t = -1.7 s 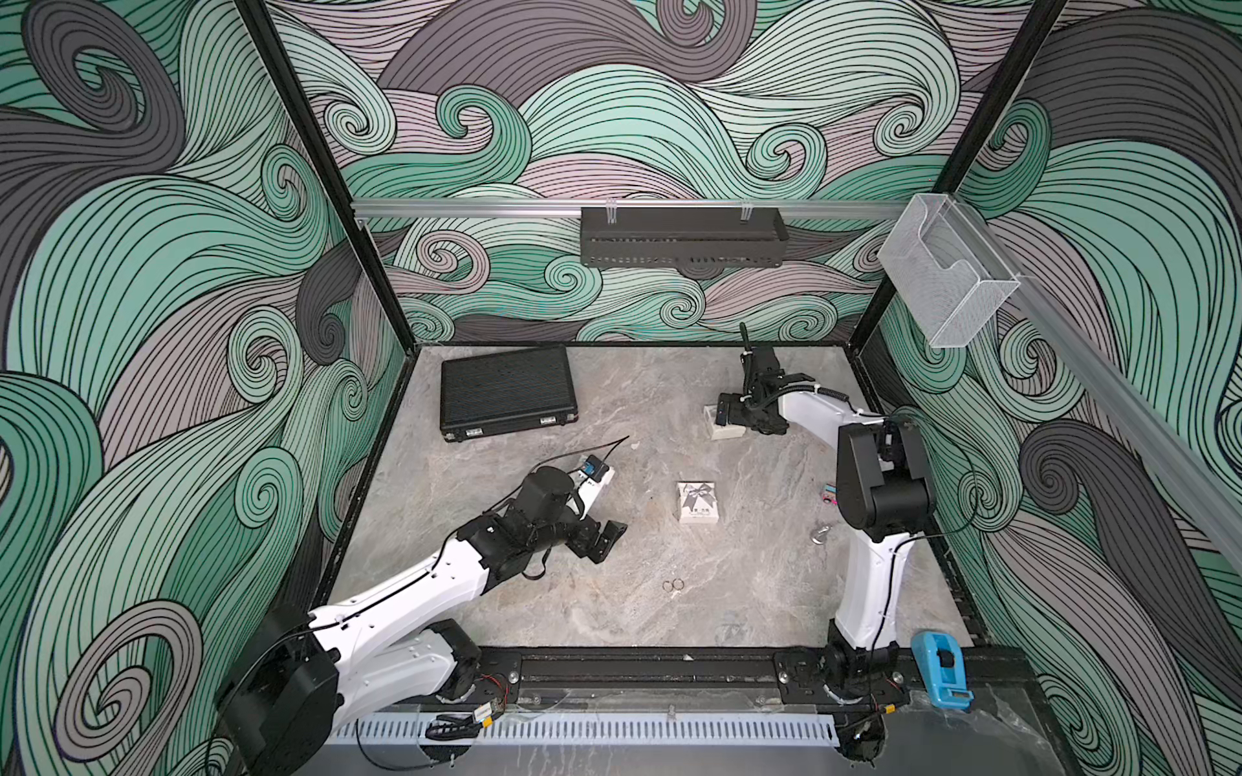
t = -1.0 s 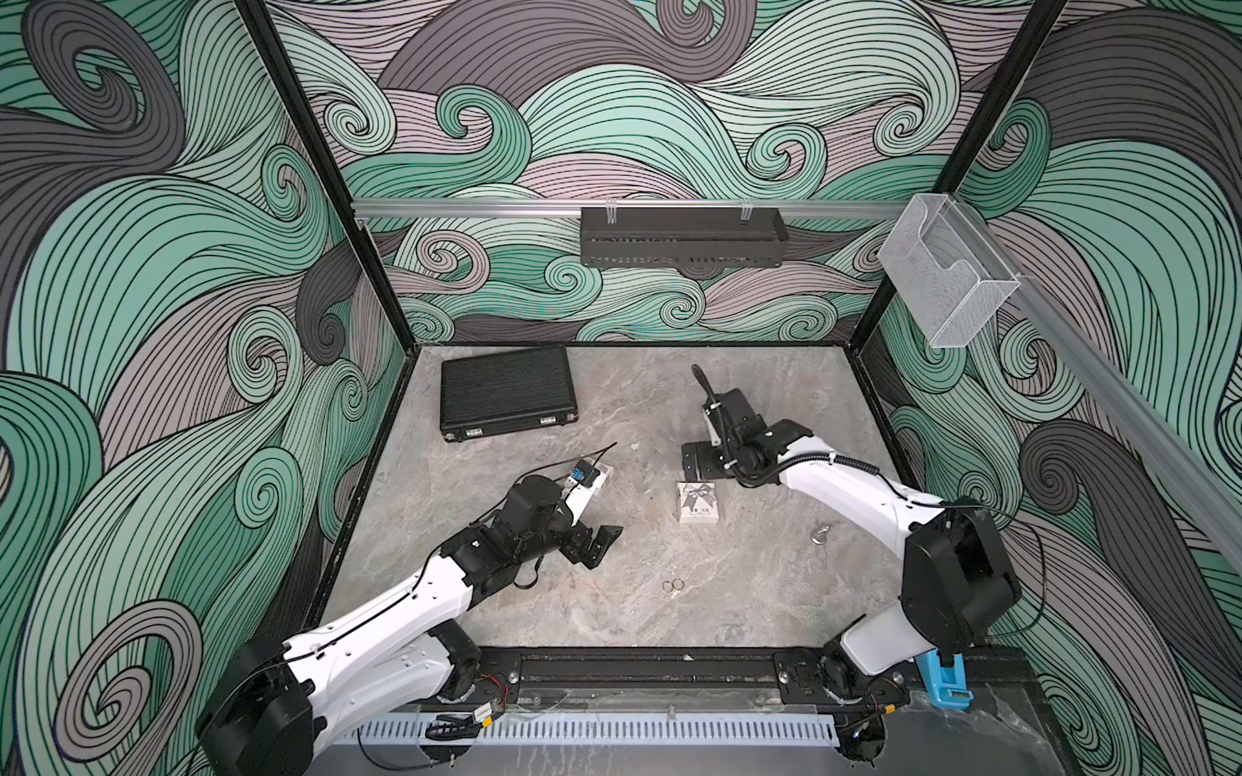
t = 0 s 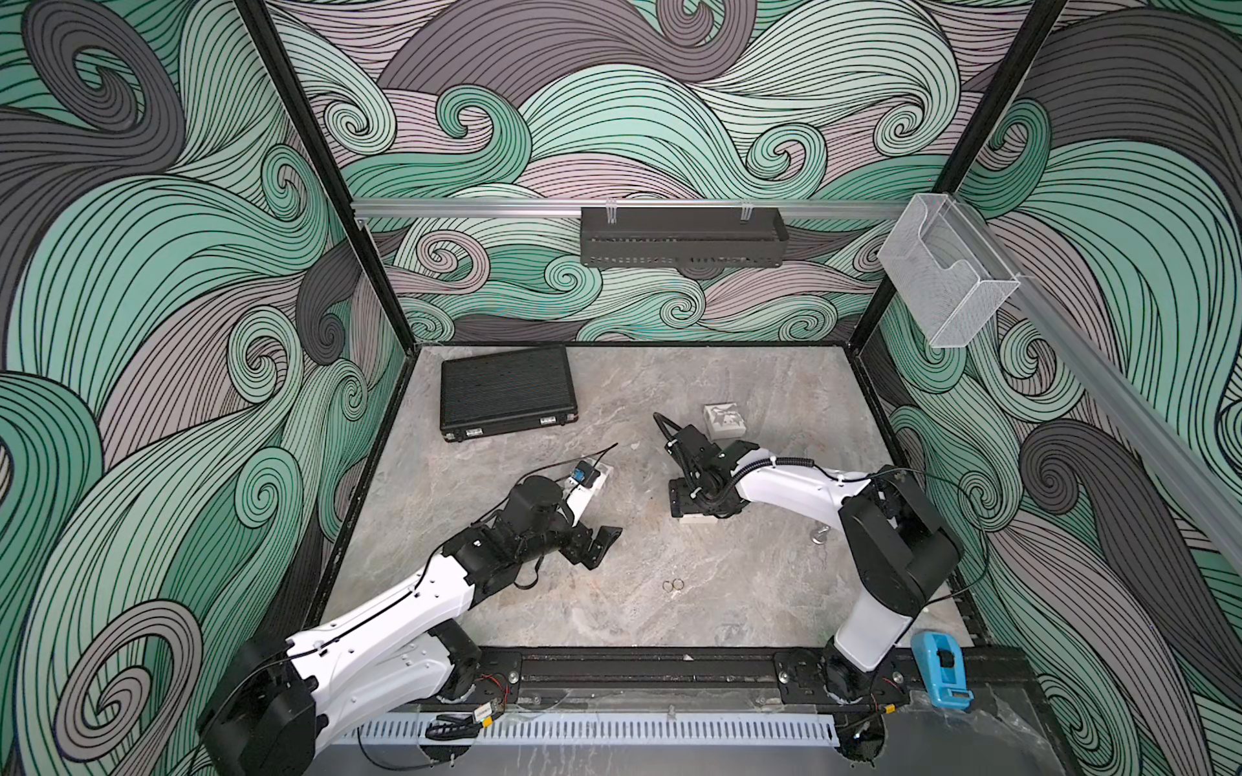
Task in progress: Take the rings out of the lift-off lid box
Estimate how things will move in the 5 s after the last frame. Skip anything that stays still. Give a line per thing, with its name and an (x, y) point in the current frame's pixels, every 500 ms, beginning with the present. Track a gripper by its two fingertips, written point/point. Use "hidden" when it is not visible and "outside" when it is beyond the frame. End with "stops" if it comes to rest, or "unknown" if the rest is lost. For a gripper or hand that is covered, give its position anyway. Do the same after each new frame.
white box lid with gray bow: (697, 501) (700, 488) (700, 474) (690, 472) (679, 476) (674, 477) (671, 477) (678, 477) (684, 476) (693, 477) (714, 485)
white box base with black insert: (697, 504) (698, 491) (696, 477) (686, 474) (676, 478) stops
robot's left gripper: (583, 499)/(620, 531) (582, 497)/(619, 529) (612, 481)/(641, 522) (644, 473)/(663, 521) (649, 470)/(665, 514) (652, 464)/(669, 508) stops
robot's right gripper: (678, 506)/(717, 504) (680, 503)/(713, 501) (693, 476)/(719, 482) (677, 468)/(686, 479) (674, 473)/(680, 486) (668, 479)/(674, 492) (668, 478)/(674, 490) (668, 478)/(675, 489) (677, 476)/(683, 487) (691, 473)/(697, 483) (715, 470)/(736, 480)

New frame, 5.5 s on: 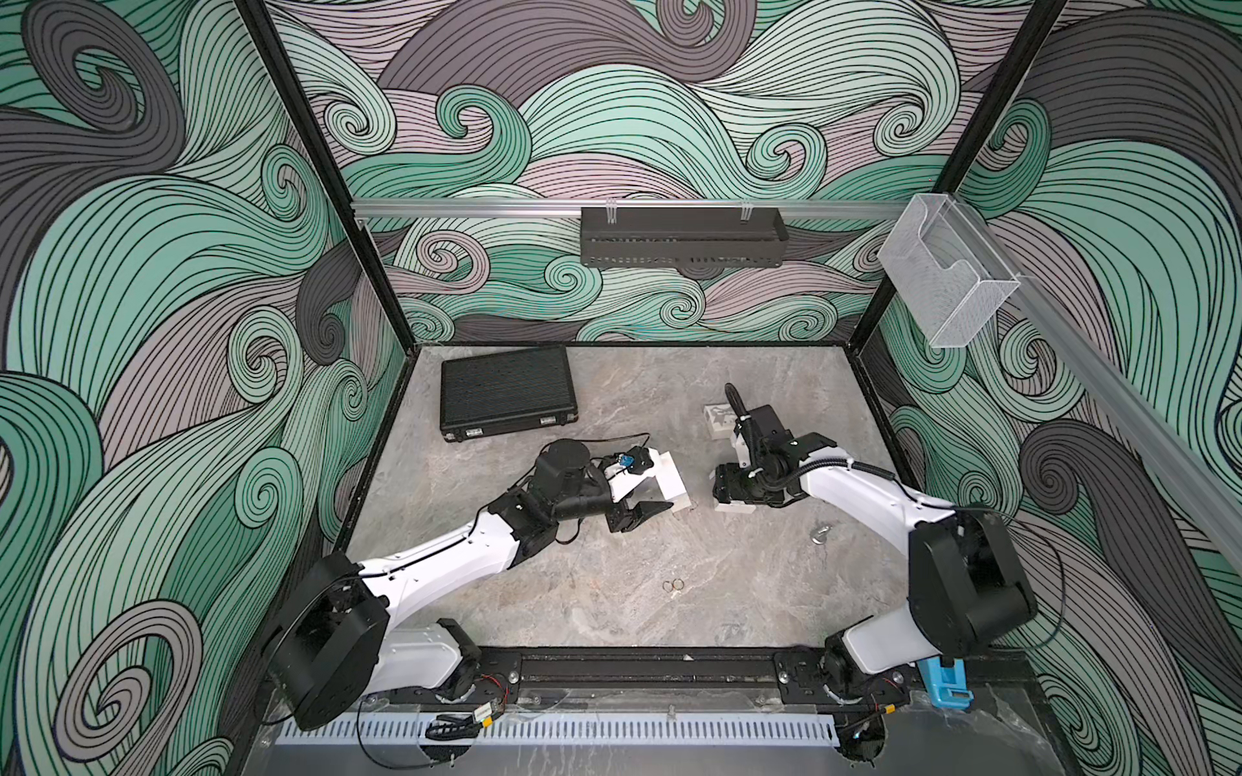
robot's left gripper: (657, 469)/(670, 502) (656, 470)/(669, 503) (655, 468)/(669, 501) (654, 468)/(668, 500) (654, 468)/(668, 500) (654, 468)/(669, 500) (655, 467)/(669, 499) (628, 464)/(654, 512) (602, 488)/(631, 533) stops
robot's right gripper: (715, 493)/(749, 495) (714, 498)/(752, 496) (709, 461)/(754, 458) (688, 460)/(702, 459) (673, 462)/(682, 464) (665, 465)/(669, 466) (663, 465)/(663, 466) (673, 462)/(674, 462) (675, 491)/(677, 491) (664, 486)/(666, 486) (660, 488)/(662, 488)

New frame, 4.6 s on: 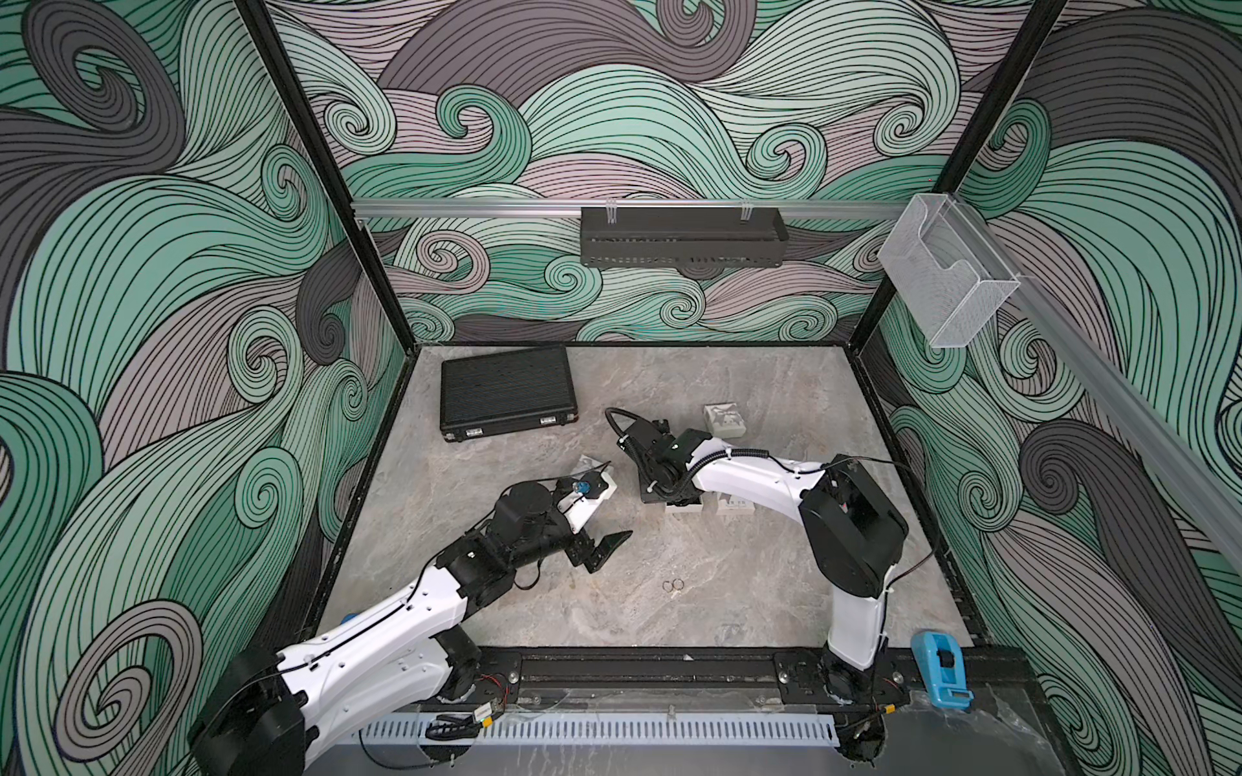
robot's left gripper: (600, 489)/(630, 532) (596, 488)/(628, 529) (592, 476)/(627, 515) (616, 455)/(651, 488) (625, 454)/(659, 486) (626, 454)/(659, 484) (633, 460)/(665, 490) stops
robot's right gripper: (663, 488)/(665, 488) (658, 488)/(663, 488) (654, 476)/(692, 472) (685, 495)/(718, 493) (673, 490)/(686, 490) (673, 488)/(683, 488) (675, 489)/(684, 489) (678, 488)/(679, 488) stops

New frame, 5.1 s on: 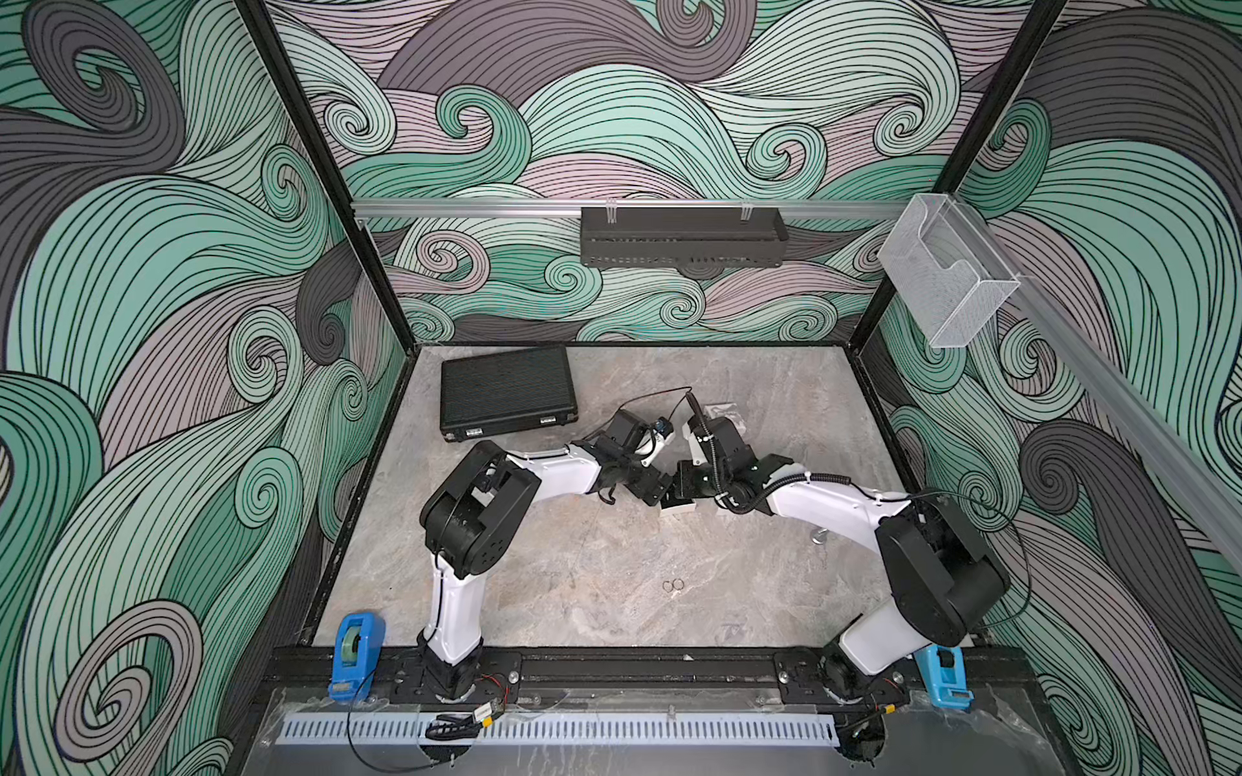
robot's left gripper: (639, 460)/(670, 488) (638, 456)/(669, 485) (628, 453)/(661, 483) (626, 456)/(659, 487) (626, 456)/(659, 487) (625, 458)/(658, 489) (613, 458)/(647, 489) (609, 458)/(644, 487) (606, 461)/(641, 488) (613, 460)/(647, 486) (616, 458)/(650, 483)
robot's right gripper: (674, 479)/(676, 479) (692, 494)/(693, 494) (710, 559)/(711, 559) (696, 571)/(697, 572) (688, 573)/(690, 573) (696, 576)/(709, 579) (671, 503)/(711, 499) (654, 483)/(677, 480) (660, 490)/(669, 488) stops

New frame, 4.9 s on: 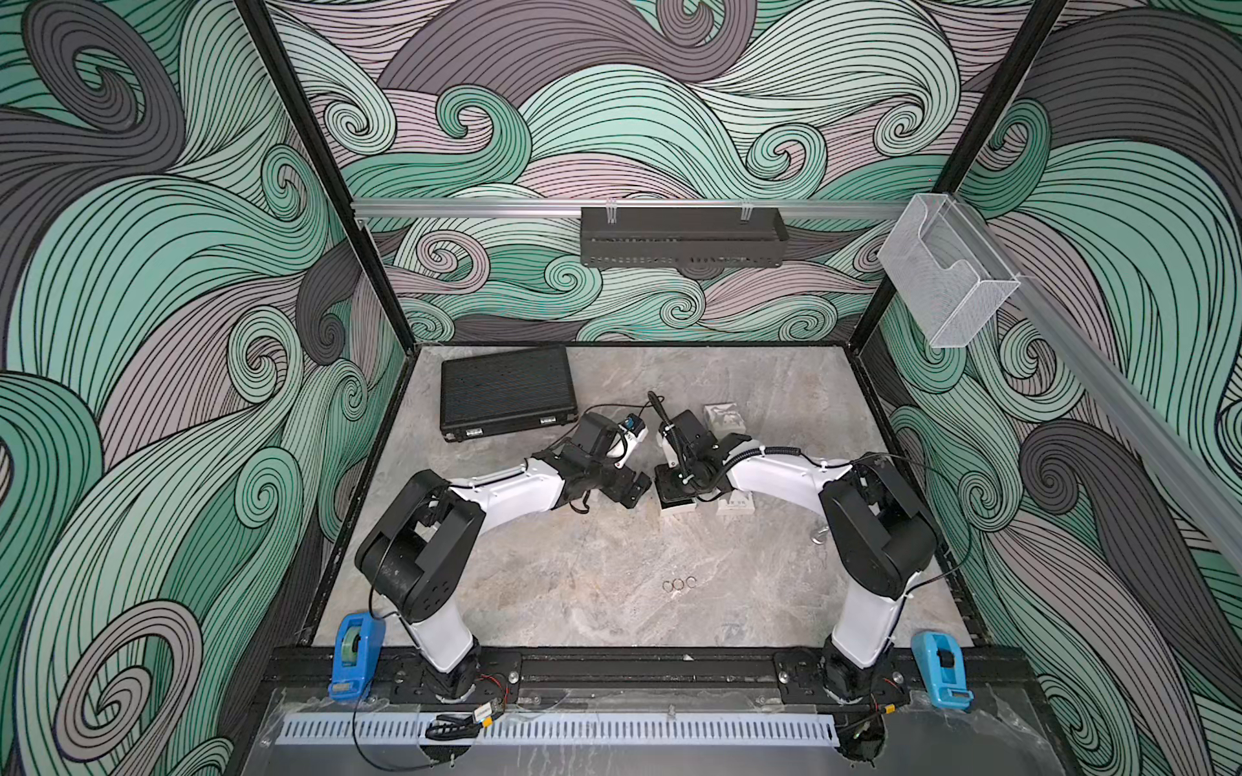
robot's right gripper: (660, 490)/(667, 489) (661, 490)/(665, 489) (663, 489)/(664, 489) (664, 488)/(666, 488) (663, 488)/(665, 487) (663, 488)/(664, 487) (664, 491)/(666, 490) (663, 486)/(664, 486) (664, 480)/(666, 480) (691, 498)/(692, 498) (714, 568)/(716, 568)

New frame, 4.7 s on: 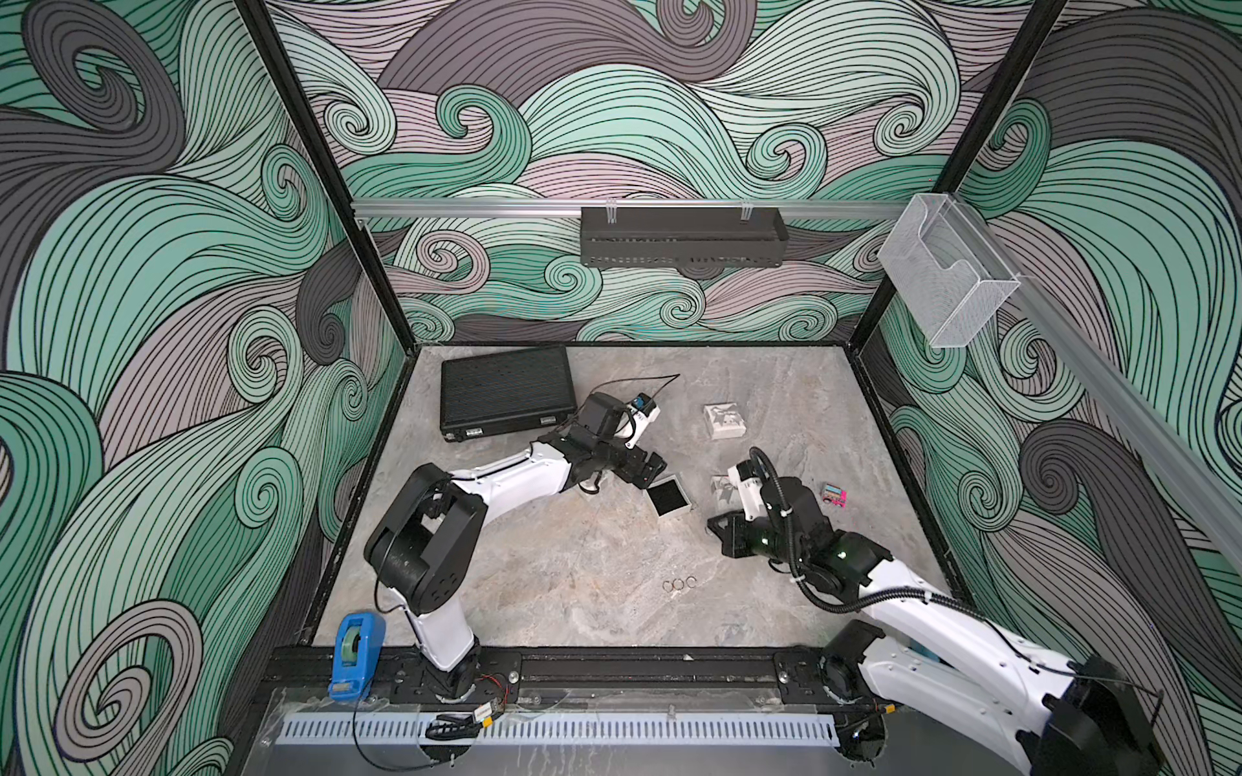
white box lid with gray bow: (734, 497) (734, 497) (734, 497) (734, 497) (734, 497) (734, 497) (734, 497) (720, 484) (688, 487) (673, 494) (671, 496)
robot's left gripper: (631, 441)/(664, 466) (605, 456)/(641, 483) (596, 460)/(633, 488) (571, 465)/(613, 490) (553, 501)/(596, 525) (565, 502)/(604, 532) stops
robot's right gripper: (708, 524)/(709, 524) (709, 571)/(710, 571) (702, 571)/(713, 573) (711, 487)/(757, 489) (713, 499)/(759, 495) (708, 498)/(749, 495) (712, 497)/(745, 495) (708, 488)/(742, 483) (670, 490)/(701, 479) (659, 500)/(690, 487) (654, 498)/(685, 485)

